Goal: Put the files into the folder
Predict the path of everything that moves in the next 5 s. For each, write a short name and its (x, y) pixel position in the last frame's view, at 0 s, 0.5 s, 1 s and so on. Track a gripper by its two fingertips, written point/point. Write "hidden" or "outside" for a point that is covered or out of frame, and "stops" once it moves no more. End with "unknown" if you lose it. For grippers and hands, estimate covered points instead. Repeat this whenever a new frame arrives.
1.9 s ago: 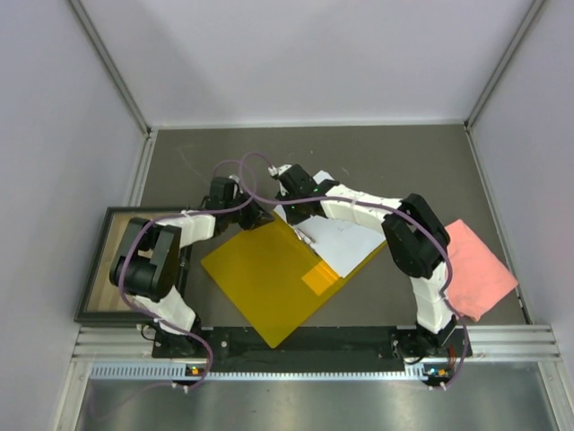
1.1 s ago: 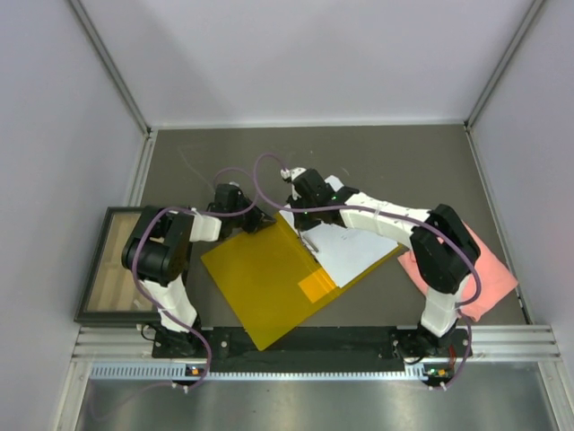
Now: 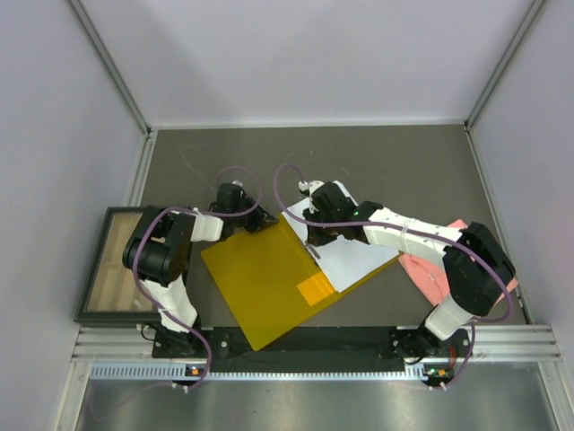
robot's left gripper: (277, 220)/(277, 220) (297, 227)/(300, 224) (298, 233)/(300, 231) (298, 234)/(301, 232) (299, 235)/(302, 233) (299, 236)/(303, 233) (293, 241)/(300, 237) (296, 241)/(298, 240) (301, 239)/(301, 239) stops
robot's right gripper: (309, 240)/(311, 240) (303, 244)/(317, 240) (308, 249)/(318, 253) (304, 244)/(311, 249) (307, 244)/(312, 248) (308, 246)/(309, 248) (308, 251)/(308, 251) (308, 252)/(308, 252) (310, 252)/(310, 252) (317, 254)/(317, 254) (321, 258)/(321, 258)

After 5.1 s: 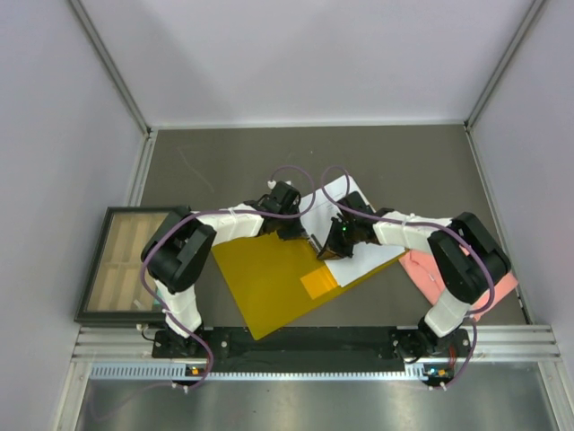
yellow folder: (304, 254) (305, 252) (305, 250) (303, 248) (299, 248) (299, 247) (304, 248) (307, 247) (307, 247) (307, 247) (307, 242)
white printed sheets: (346, 231) (348, 230) (348, 229) (346, 228) (342, 225) (340, 222) (343, 220) stops
robot's left gripper: (304, 237)/(304, 237) (305, 235)/(305, 235) (305, 233)/(305, 233) (302, 233)/(302, 233) (297, 237)/(300, 236) (290, 244)/(294, 243) (269, 237)/(286, 235) (251, 262)/(272, 257) (222, 274)/(246, 256) (232, 298)/(249, 280) (247, 278)/(248, 277)
robot's right gripper: (321, 257)/(321, 257) (324, 257)/(324, 257) (321, 256)/(321, 256) (317, 256)/(317, 256) (312, 253)/(313, 253) (309, 248)/(314, 251) (312, 245)/(324, 249) (318, 247)/(335, 251) (312, 251)/(333, 243) stops

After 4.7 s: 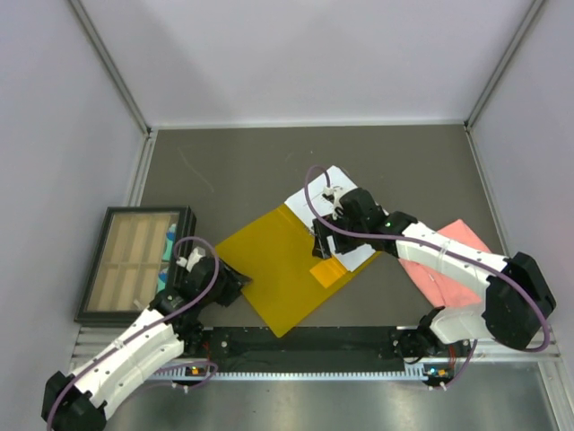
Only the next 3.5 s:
yellow folder: (307, 247) (308, 238) (285, 212) (294, 202) (289, 200) (297, 183) (298, 183) (300, 188)
white printed sheets: (342, 218) (344, 216) (308, 199) (320, 195) (317, 197) (311, 187) hidden hidden
robot's left gripper: (242, 289)/(250, 280) (245, 267)/(245, 267) (235, 218)/(235, 218) (239, 206)/(239, 206) (222, 205)/(243, 194) (197, 190)/(226, 180) (217, 210)/(244, 202) (227, 198)/(256, 192)
robot's right gripper: (314, 253)/(336, 244) (313, 251)/(335, 242) (302, 265)/(321, 243) (277, 270)/(289, 244) (278, 241)/(278, 241) (303, 197)/(303, 197) (329, 217)/(330, 217) (336, 209)/(354, 216)

